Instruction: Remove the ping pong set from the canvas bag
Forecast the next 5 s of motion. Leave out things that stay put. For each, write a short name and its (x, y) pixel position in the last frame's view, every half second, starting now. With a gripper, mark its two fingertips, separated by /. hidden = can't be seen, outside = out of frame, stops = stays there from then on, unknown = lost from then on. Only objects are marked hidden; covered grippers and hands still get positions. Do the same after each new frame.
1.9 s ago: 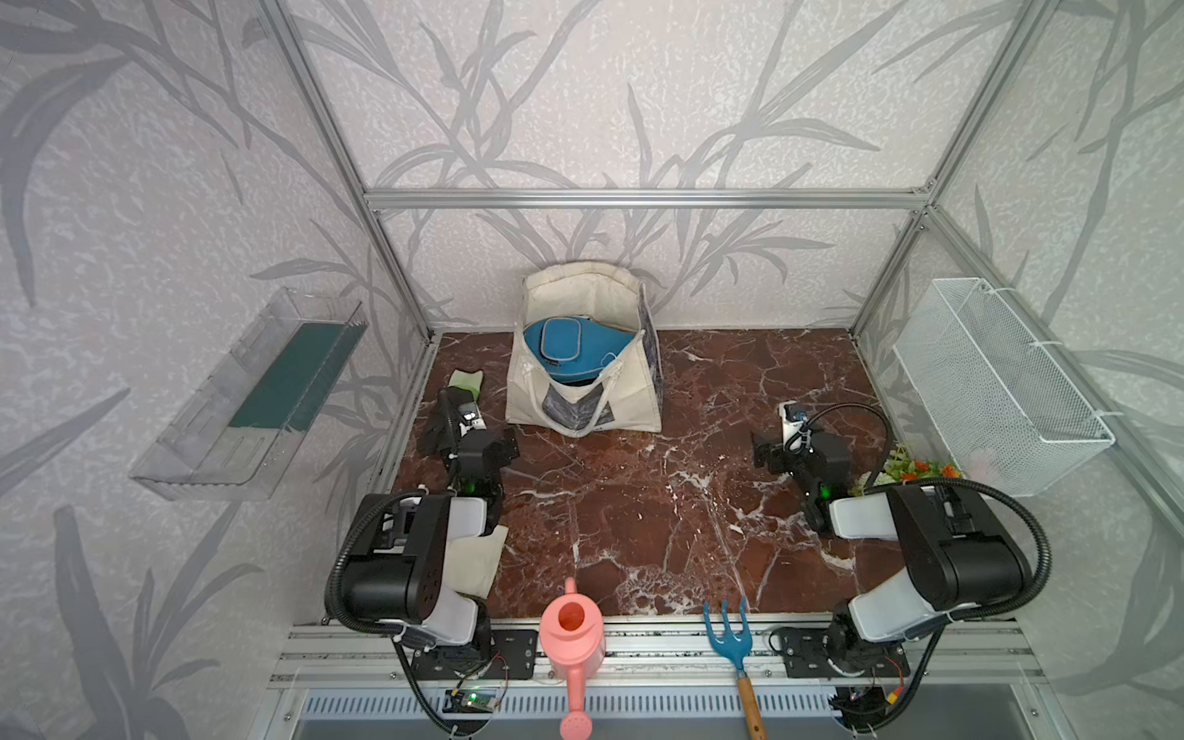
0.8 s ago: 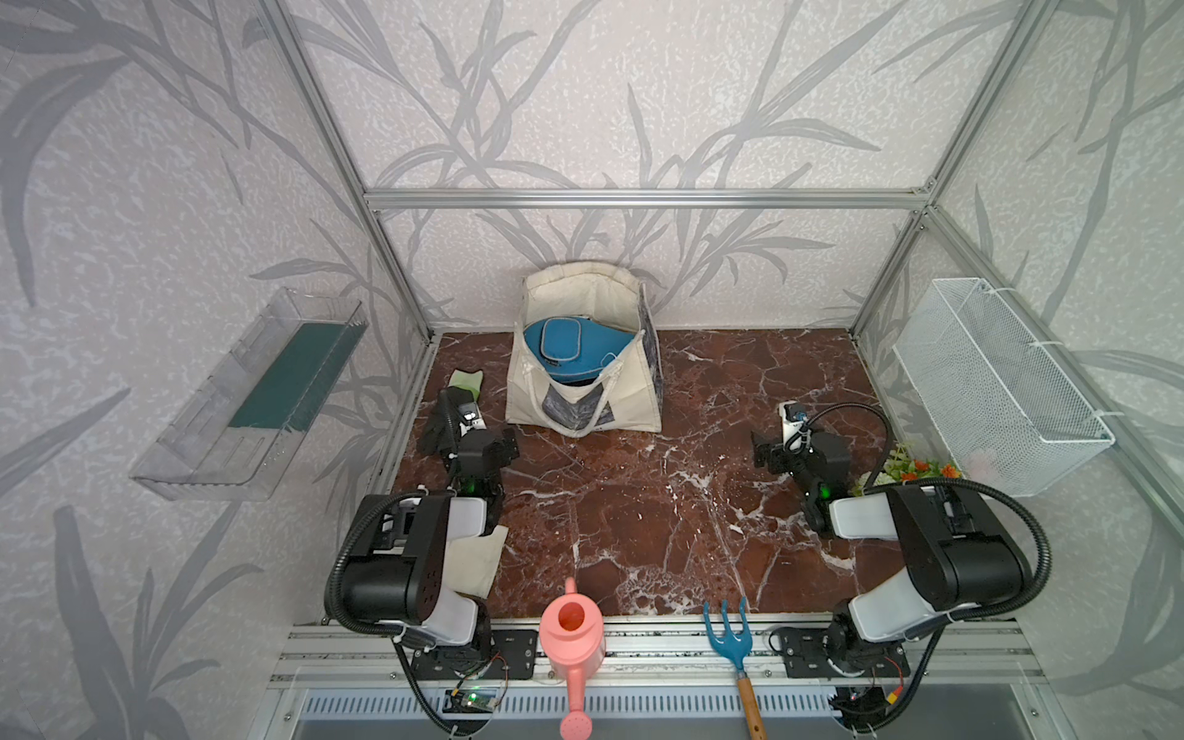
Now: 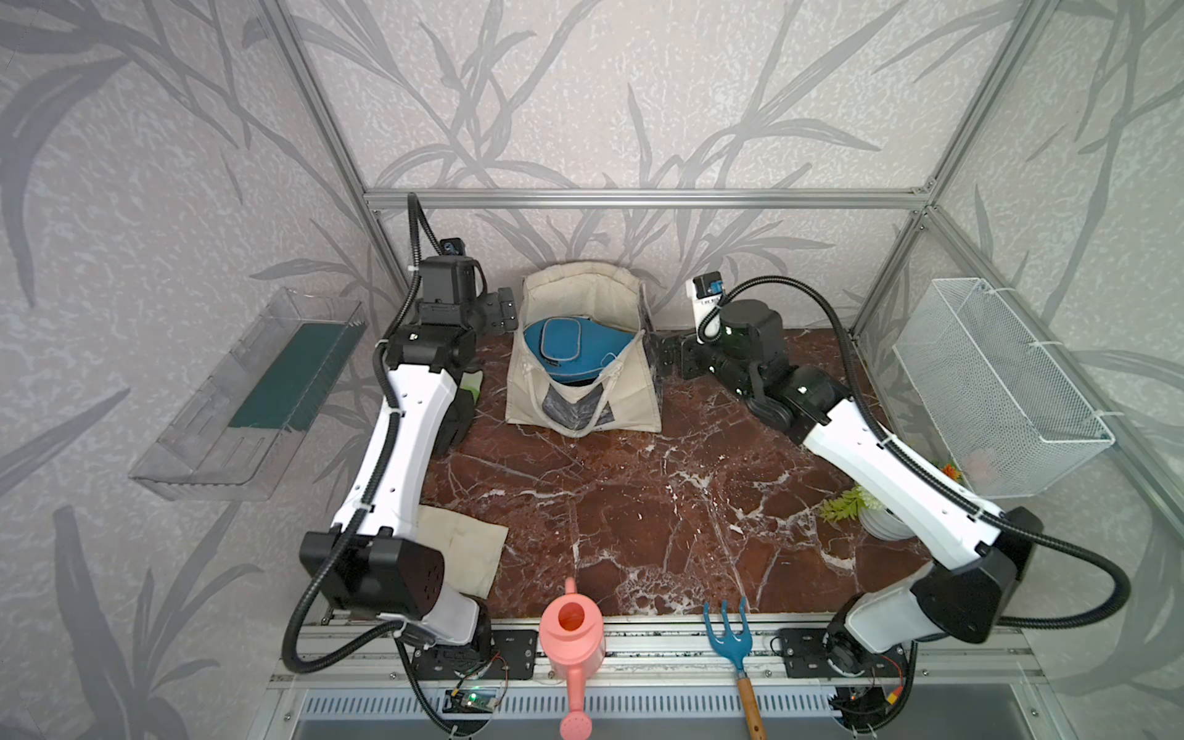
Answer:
cream canvas bag: (585, 355) (585, 355) (583, 357) (601, 387) (620, 417) (635, 440) (636, 439) (634, 436) (620, 425) stops
blue paddle case: (579, 350) (579, 350) (579, 348) (600, 377) (620, 406) (637, 429) (639, 429) (637, 427) (622, 417) (612, 411) (612, 413)
robot's left gripper: (453, 307)/(507, 301) (500, 316)/(533, 314) (521, 319)/(522, 319) (539, 357)/(541, 357) (537, 408)/(549, 409) (534, 327)/(577, 333) (570, 366)/(592, 368) (577, 357)/(577, 357) (576, 329)/(577, 329) (572, 337)/(573, 337) (574, 339)/(575, 339)
robot's right gripper: (652, 335)/(699, 322) (600, 323)/(636, 318) (634, 333)/(636, 332) (686, 368)/(687, 368) (707, 422)/(708, 422) (718, 433)/(719, 432) (718, 434)/(719, 433) (703, 438)/(727, 425) (650, 422)/(684, 376) (598, 411)/(624, 378) (607, 403)/(634, 380)

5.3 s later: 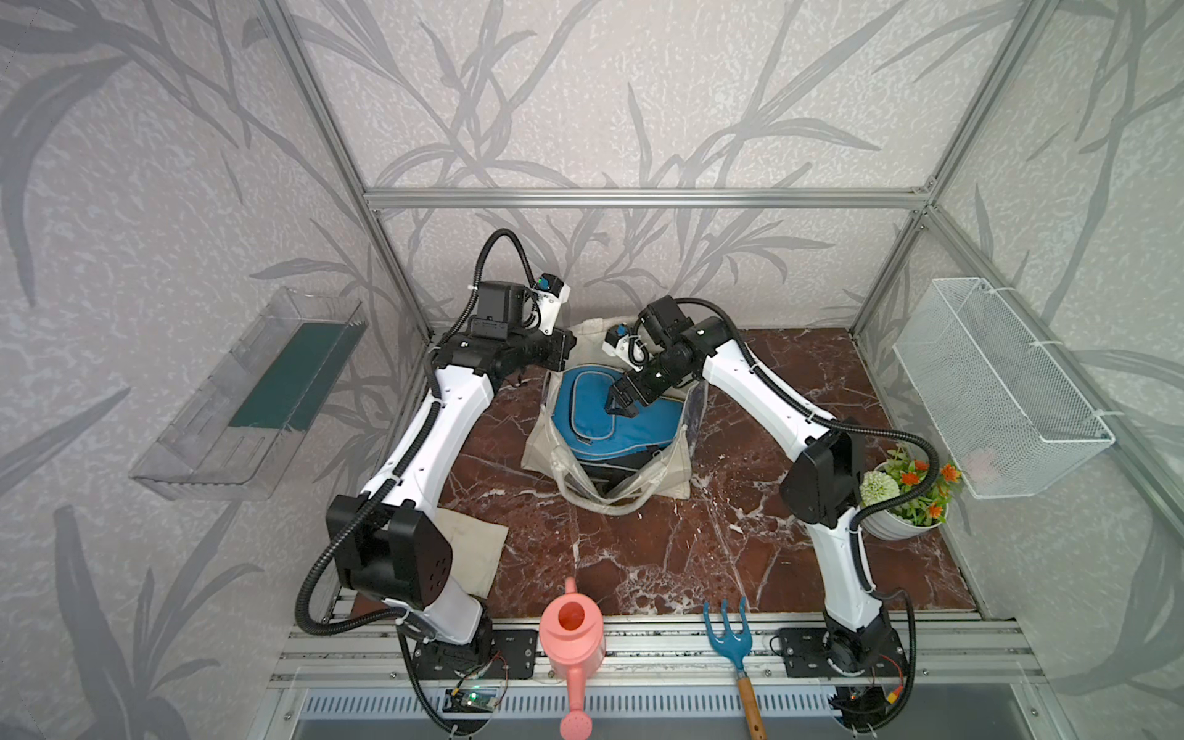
blue paddle case: (612, 413) (612, 413) (616, 413) (616, 414) (616, 416) (619, 414) (630, 397) (633, 387) (654, 344) (735, 328) (767, 371)
robot's left gripper: (577, 341)/(578, 341) (580, 345)/(581, 346) (585, 347)/(585, 347) (591, 351)/(591, 351) (593, 351)/(593, 352) (588, 351)/(589, 351) (570, 343)/(570, 344) (557, 340)/(558, 340) stops
robot's right gripper: (608, 411)/(635, 389) (614, 409)/(639, 389) (620, 402)/(646, 379) (623, 395)/(648, 379) (628, 404)/(637, 398) (634, 398)/(635, 398) (649, 376)/(649, 375) (650, 373)/(651, 372) (663, 321)/(665, 320) (796, 304)/(798, 303) (787, 378)/(789, 377)

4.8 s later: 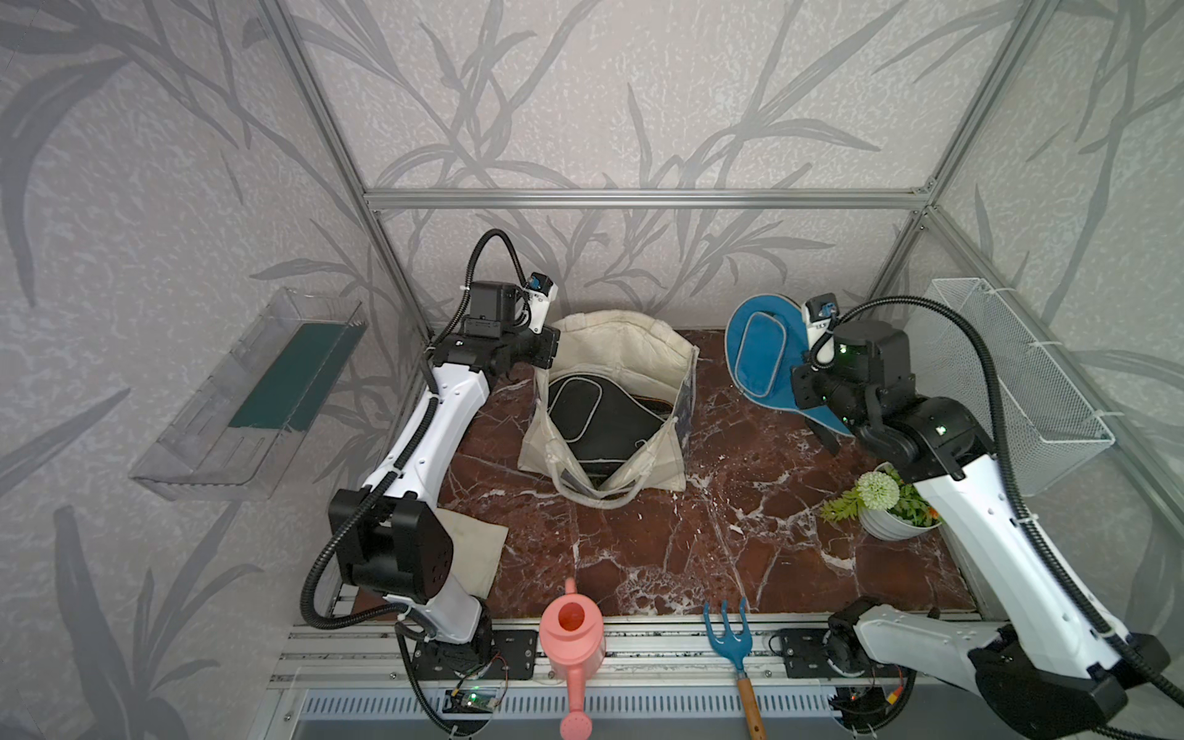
blue paddle case: (781, 363) (747, 385) (765, 376) (782, 366) (791, 365) stops
robot's left gripper: (558, 336)/(559, 337) (565, 337)/(565, 337) (570, 339)/(570, 339) (572, 340)/(573, 340) (575, 341)/(576, 341) (576, 340)/(576, 340) (575, 340)/(576, 340) (570, 339)/(571, 339) (567, 339)/(568, 339) (567, 334)/(567, 335) (572, 313)/(573, 314)
robot's right gripper: (804, 354)/(806, 353) (768, 379)/(769, 379) (785, 371)/(786, 371) (806, 363)/(807, 364) (815, 361)/(817, 361) (820, 362)/(827, 366) (807, 351)/(839, 368) (758, 353)/(800, 361) (697, 377)/(740, 356) (615, 402)/(644, 354) (580, 408)/(607, 372)

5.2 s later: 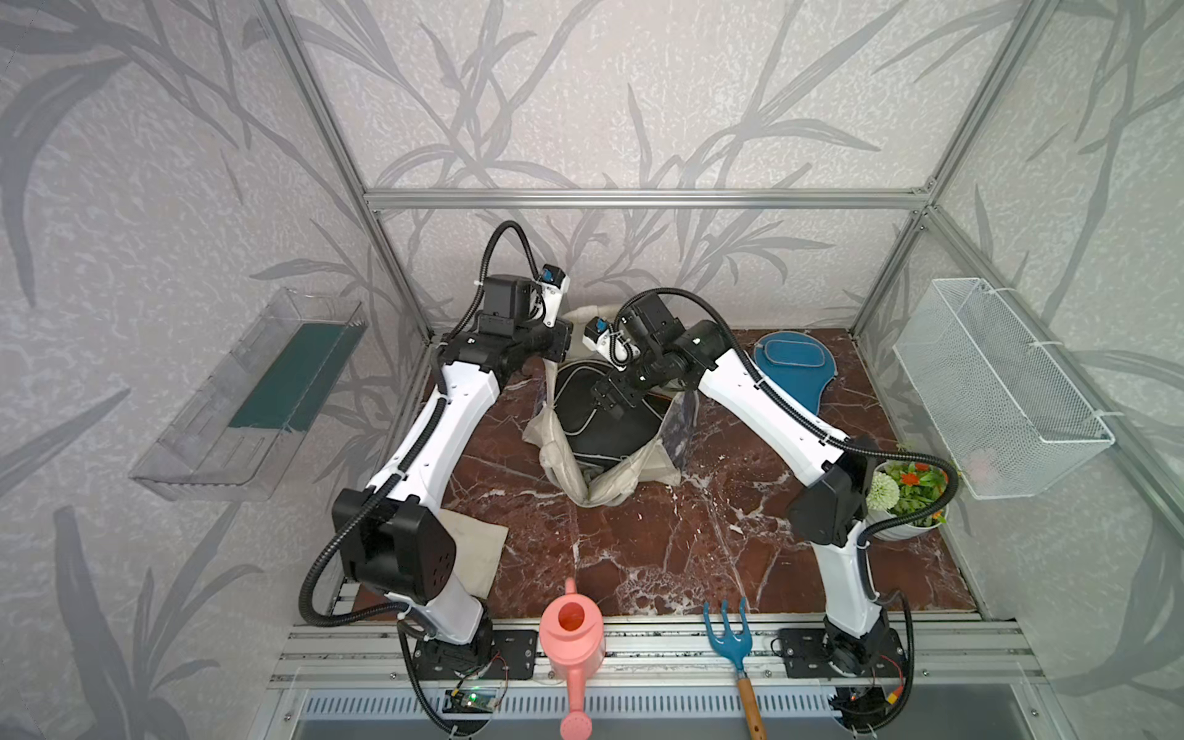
black paddle case: (607, 411) (604, 413) (599, 411) (594, 409) (595, 409) (606, 399) (620, 381) (625, 374) (625, 375) (665, 343) (721, 325)
robot's right gripper: (591, 405)/(621, 374) (608, 420)/(640, 397) (603, 400)/(633, 380) (594, 413)/(620, 399) (603, 405)/(609, 403) (610, 397)/(616, 394) (639, 365)/(643, 361) (632, 378)/(644, 368) (633, 378)/(637, 375) (660, 335)/(665, 331) (753, 323)/(760, 321)

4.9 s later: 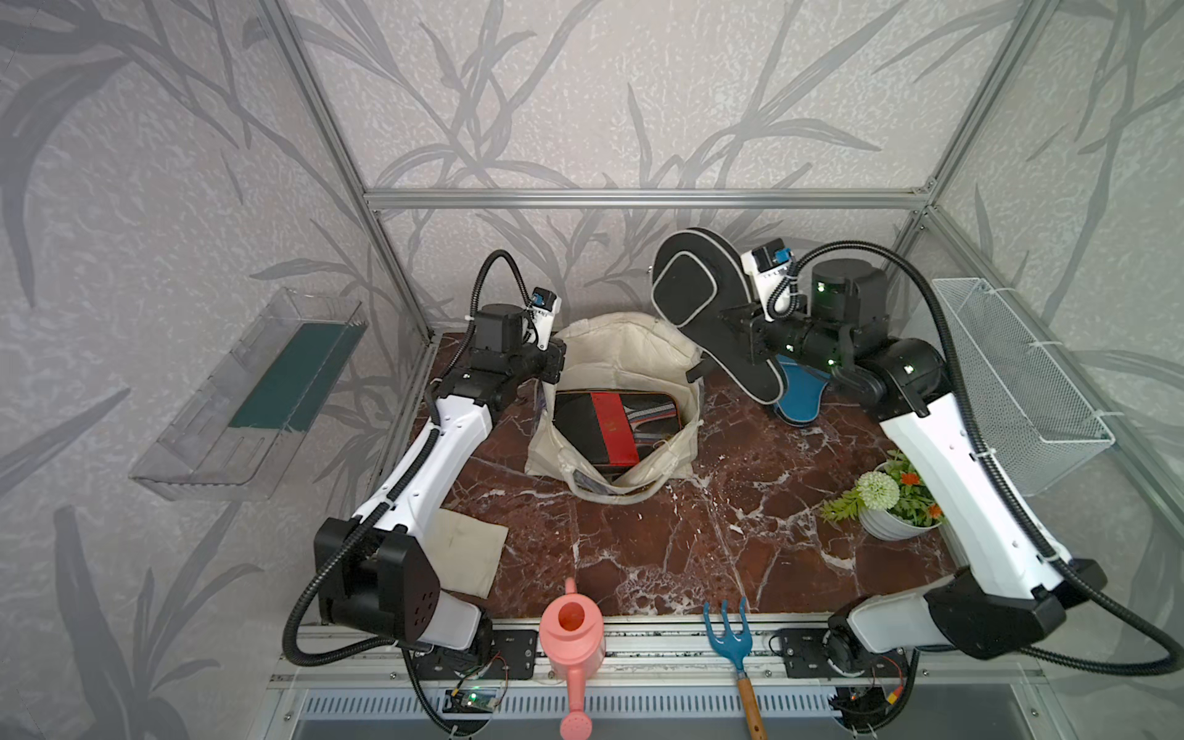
cream canvas bag: (618, 409) (618, 409) (618, 409) (618, 409) (618, 409) (618, 409) (618, 409) (617, 409) (604, 412) (593, 408) (584, 405)
black paddle case: (710, 309) (751, 368) (722, 370) (723, 365) (723, 361) (722, 365) (722, 385) stops
red and black ping pong set: (612, 427) (612, 427) (612, 427) (612, 427) (612, 427) (612, 427) (612, 427) (612, 427) (604, 429) (593, 425) (584, 422)
robot's left gripper: (563, 344)/(564, 344) (562, 344)/(563, 344) (562, 345)/(563, 346) (562, 345)/(563, 346) (562, 345)/(563, 346) (562, 345)/(563, 346) (563, 345)/(564, 346) (559, 345)/(560, 346) (529, 343)/(530, 343) (531, 326)/(532, 327) (530, 340)/(531, 340)
robot's right gripper: (723, 313)/(730, 310) (756, 366)/(763, 365) (724, 365)/(728, 368) (722, 362)/(725, 365) (728, 359)/(731, 361) (725, 368)/(732, 373) (724, 383)/(739, 392) (732, 367)/(767, 377) (664, 374)/(703, 356) (591, 381)/(622, 339) (559, 432)/(580, 396)

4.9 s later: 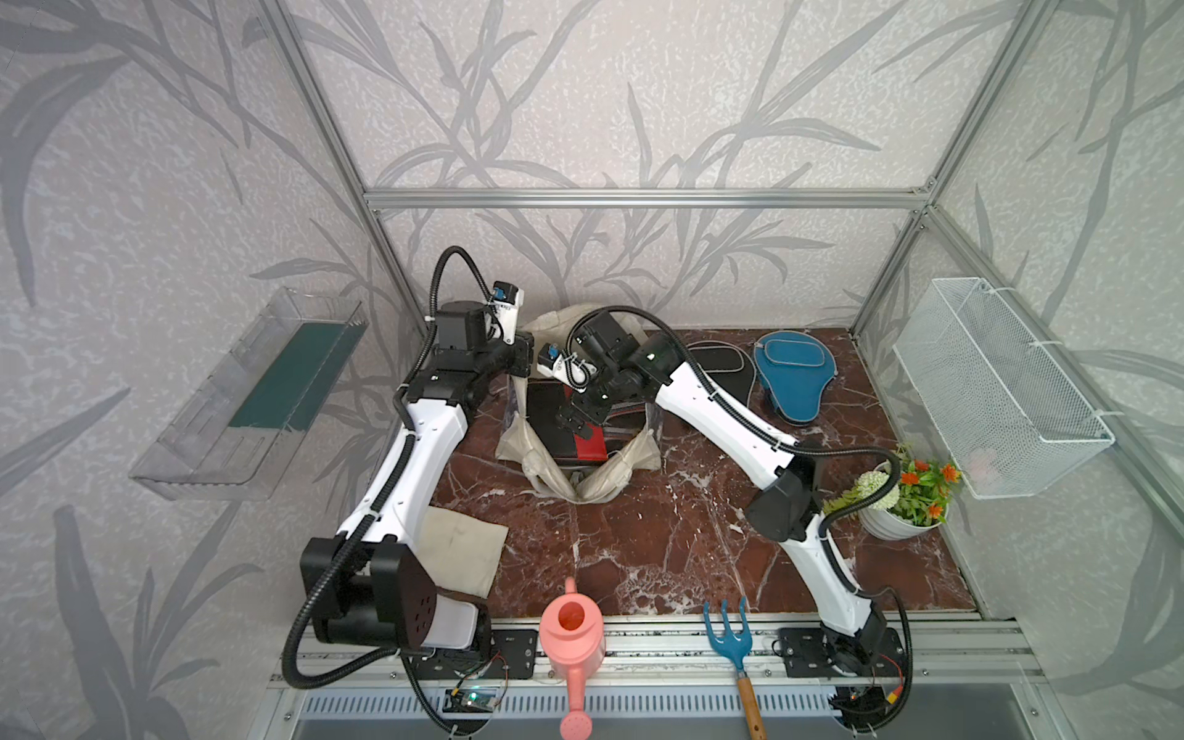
cream canvas bag: (585, 405) (583, 403) (583, 401) (585, 401) (593, 400) (598, 401) (602, 406) (602, 416) stops
red and black ping pong set: (585, 422) (583, 422) (581, 420) (583, 420) (589, 419) (591, 416) (592, 419) (592, 433) (592, 437) (596, 426) (603, 406)
robot's left gripper: (532, 337)/(532, 337) (531, 342)/(532, 342) (541, 342)/(542, 342) (556, 346)/(557, 347) (564, 334)/(564, 334) (568, 337)/(568, 337) (575, 341)/(576, 342) (570, 344)/(571, 345) (560, 343)/(561, 343) (551, 342)/(552, 342) (546, 342)/(546, 342)
robot's right gripper: (559, 427)/(582, 389) (562, 420)/(584, 388) (566, 414)/(587, 387) (569, 411)/(587, 385) (582, 403)/(601, 378) (585, 397)/(603, 375) (602, 398)/(603, 396) (604, 408)/(605, 407) (606, 410)/(606, 410) (606, 396)/(606, 396) (622, 375)/(622, 375)

